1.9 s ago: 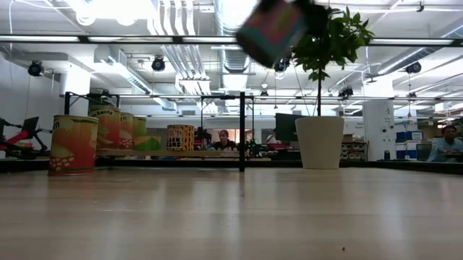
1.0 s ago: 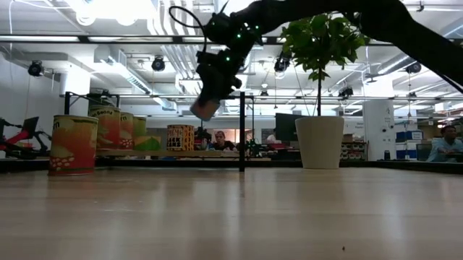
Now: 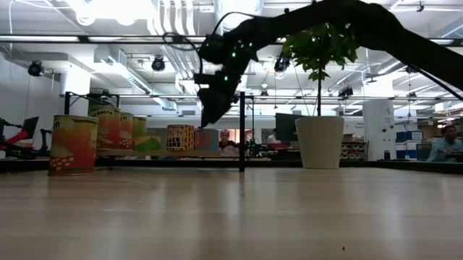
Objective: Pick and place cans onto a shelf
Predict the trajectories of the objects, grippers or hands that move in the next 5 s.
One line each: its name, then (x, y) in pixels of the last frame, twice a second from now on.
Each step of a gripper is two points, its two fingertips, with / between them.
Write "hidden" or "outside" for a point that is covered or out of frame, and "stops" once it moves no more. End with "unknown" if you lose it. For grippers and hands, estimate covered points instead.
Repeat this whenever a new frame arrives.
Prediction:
small blue and pink can: (207, 140) (207, 140) (207, 140) (207, 140) (207, 140) (207, 140) (204, 140) (201, 140) (198, 140) (192, 140) (189, 140)
robot's left gripper: outside outside outside (206, 46)/(206, 46) (209, 110)/(209, 110) (206, 126)/(206, 126) (193, 127)/(193, 127) (202, 124)/(202, 124) (202, 130)/(202, 130) (191, 128)/(191, 128) (189, 129)/(189, 129)
robot's right gripper: (207, 124)/(214, 121) (208, 74)/(212, 76) (233, 52)/(232, 58) (272, 16)/(266, 28) (289, 7)/(282, 21) (290, 15)/(283, 27) stops

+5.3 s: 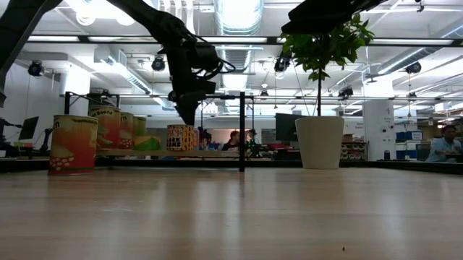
robot's left gripper: (191, 128)/(191, 128) (186, 129)/(186, 129) (189, 124)/(189, 124) (186, 128)/(186, 128) (185, 131)/(185, 131) (184, 130)/(184, 130) (184, 121)/(184, 121) (181, 105)/(181, 105) (178, 127)/(178, 127) (176, 129)/(176, 129) (196, 99)/(196, 99)

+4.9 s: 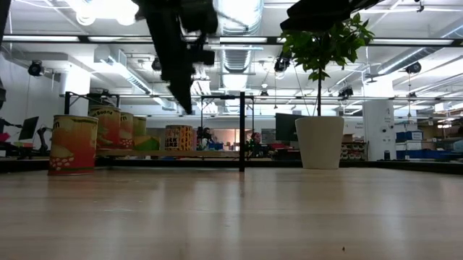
red and yellow corn can: (73, 145) (73, 145) (73, 145) (73, 145) (73, 145) (72, 145) (75, 144) (106, 132) (154, 114) (201, 95) (207, 109)
robot's left gripper: (189, 113)/(189, 113) (157, 54)/(157, 54) (85, 87)/(85, 87) (64, 106)/(80, 106) (66, 112)/(93, 114) (66, 117)/(92, 121) (70, 127)/(94, 129) (116, 93)/(140, 85) (175, 58)/(197, 50) (189, 78)/(211, 77) (196, 95)/(219, 94)
robot's right gripper: (289, 14)/(282, 26) (287, 8)/(280, 20) outside/(277, 9) outside/(277, 7) outside/(277, 7) outside/(277, 8) outside/(277, 8) outside/(277, 8) (291, 2)/(282, 11) (304, 1)/(294, 13) (307, 6)/(296, 18)

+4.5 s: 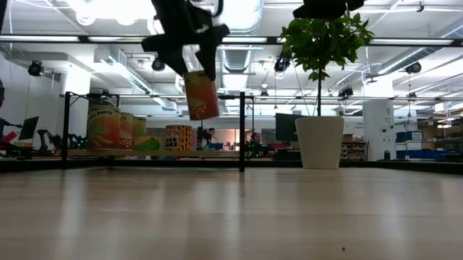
red and yellow corn can: (201, 95) (207, 109) (213, 123) (211, 128) (211, 128) (211, 128) (213, 129) (214, 129) (214, 129) (211, 130) (210, 130)
robot's left gripper: (189, 78)/(211, 77) (196, 95)/(219, 94) (200, 106)/(225, 106) (206, 103)/(231, 103) (212, 73)/(223, 74) (208, 104)/(208, 106) (219, 107)/(219, 107) (210, 91)/(210, 91) (220, 95)/(220, 95) (223, 110)/(223, 110) (217, 111)/(217, 111)
robot's right gripper: (304, 1)/(294, 13) (307, 6)/(296, 18) (307, 6)/(297, 18) (309, 9)/(298, 21) (309, 8)/(298, 21) (309, 9)/(299, 23) (309, 9)/(299, 23) (311, 12)/(301, 27) (312, 15)/(303, 30) stops

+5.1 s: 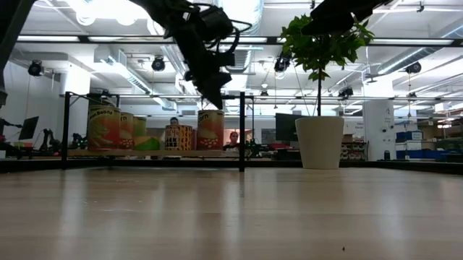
robot's left gripper: (220, 107)/(220, 107) (212, 100)/(212, 100) (186, 106)/(186, 106) (194, 108)/(194, 108) (195, 109)/(195, 109) (196, 118)/(196, 118) (203, 110)/(203, 110) (227, 99)/(227, 99) (223, 114)/(223, 114) (221, 104)/(221, 104) (216, 113)/(216, 113)

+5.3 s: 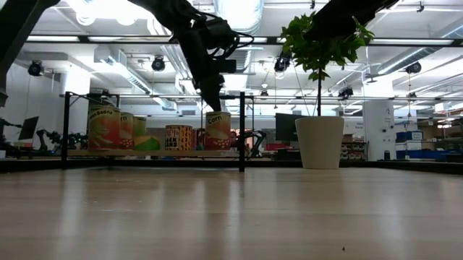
robot's left gripper: (219, 112)/(219, 112) (225, 86)/(225, 86) (212, 42)/(212, 42) (160, 54)/(160, 54) outside outside outside outside outside outside outside
robot's right gripper: (314, 21)/(305, 37) (314, 21)/(305, 37) (310, 28)/(304, 43) (309, 30)/(304, 45) (303, 19)/(297, 32) (299, 8)/(293, 21) stops

